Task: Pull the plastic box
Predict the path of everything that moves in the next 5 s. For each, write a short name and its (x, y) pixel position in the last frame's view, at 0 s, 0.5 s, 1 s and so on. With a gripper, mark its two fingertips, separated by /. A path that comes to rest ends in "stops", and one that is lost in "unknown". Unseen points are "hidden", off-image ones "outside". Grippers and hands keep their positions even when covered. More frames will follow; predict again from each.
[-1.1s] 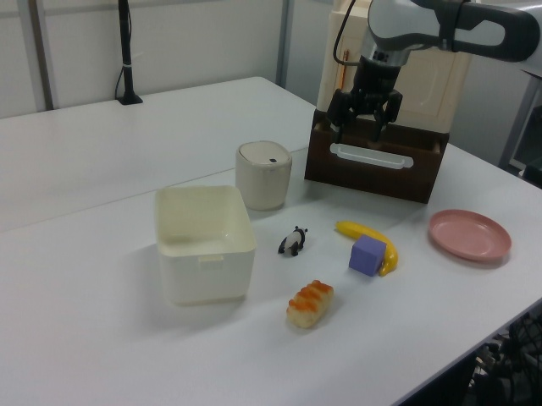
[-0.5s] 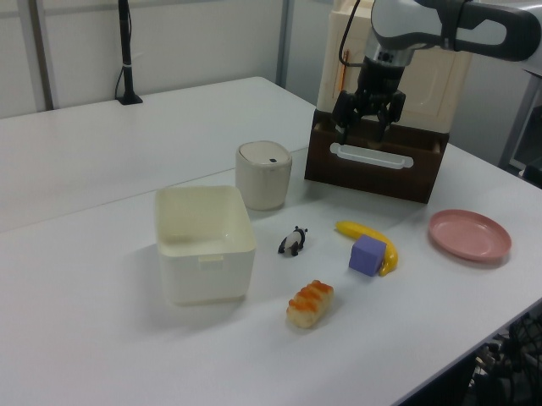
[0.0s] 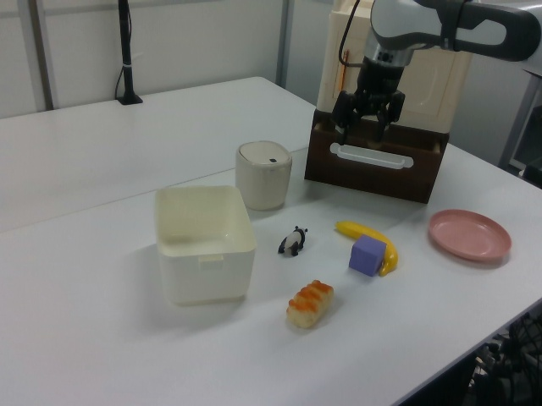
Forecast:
cream plastic box: (205, 244) (205, 244) (205, 244) (205, 244) (205, 244) (205, 244) (205, 244) (205, 244) (205, 244) (214, 243) (235, 242)
gripper: (375, 141)/(341, 144) (369, 140)/(341, 147) (366, 137)/(346, 149) (356, 142)/(350, 159) (295, 157)/(298, 179) (259, 180)/(265, 205) (232, 184)/(236, 211) (222, 199)/(224, 226) (227, 215)/(230, 242) (245, 221)/(250, 248) (267, 217)/(273, 244)

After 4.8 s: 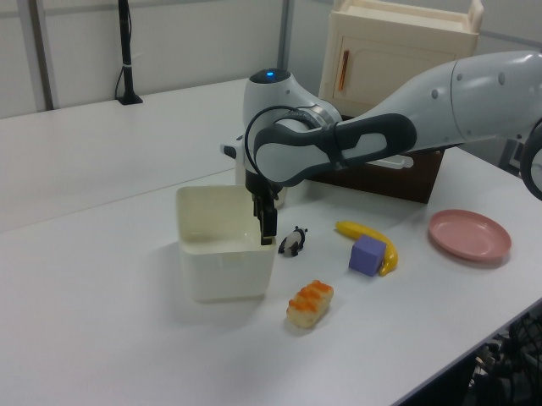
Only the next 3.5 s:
cream plastic box: (226, 242) (248, 242) (256, 242) stops
gripper: (258, 216)/(265, 243) (279, 225)/(288, 251) (287, 217)/(294, 243) (314, 168)/(298, 193) (385, 143)/(354, 156) (393, 133)/(361, 139) (368, 140)/(338, 149) (369, 140)/(338, 149)

